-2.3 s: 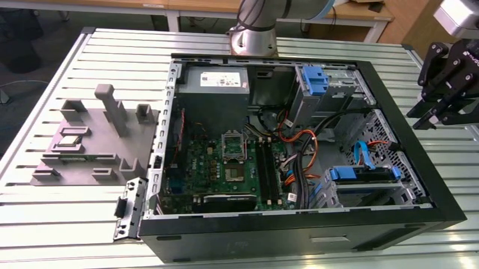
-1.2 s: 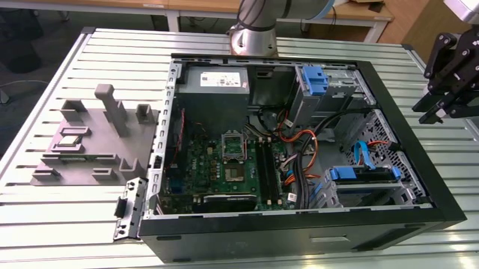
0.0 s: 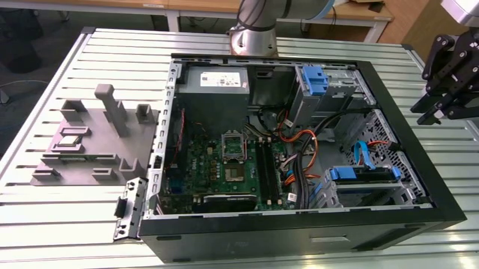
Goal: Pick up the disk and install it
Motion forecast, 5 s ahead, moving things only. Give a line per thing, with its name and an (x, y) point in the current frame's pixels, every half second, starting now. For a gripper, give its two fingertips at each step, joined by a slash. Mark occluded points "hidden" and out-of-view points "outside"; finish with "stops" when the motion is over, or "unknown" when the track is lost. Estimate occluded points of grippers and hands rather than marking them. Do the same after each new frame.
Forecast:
gripper: (417, 111)/(422, 122) (415, 112)/(421, 123) (415, 113)/(421, 124) (415, 115)/(421, 126) (414, 117)/(420, 128) (410, 121)/(415, 131) (406, 124)/(411, 135) (402, 128)/(407, 139) (398, 131)/(403, 142) (395, 133)/(400, 143) (394, 133)/(399, 144)

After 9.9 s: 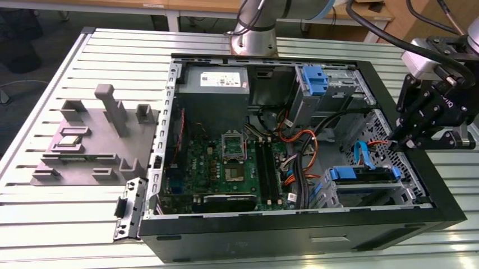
black SATA power connector: (394, 146) (394, 145) (392, 146) (388, 150) (386, 154) (384, 159) (383, 162) (382, 164) stops
gripper: (394, 139)/(399, 149) (395, 140)/(398, 148) (393, 142)/(396, 148) (391, 144)/(394, 150) (391, 149)/(393, 155) (389, 153)/(392, 160) (389, 157)/(392, 164) (388, 160)/(391, 166) stops

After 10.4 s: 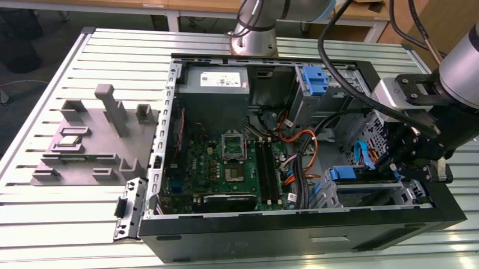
gripper: (382, 165)/(383, 168) (382, 165)/(383, 169) (381, 166)/(383, 169) (381, 166)/(382, 170) (380, 167)/(382, 170) (380, 165)/(383, 172) (383, 161)/(386, 169) (388, 156)/(391, 164) (388, 156)/(391, 164) (383, 157)/(386, 164) (384, 156)/(387, 163)

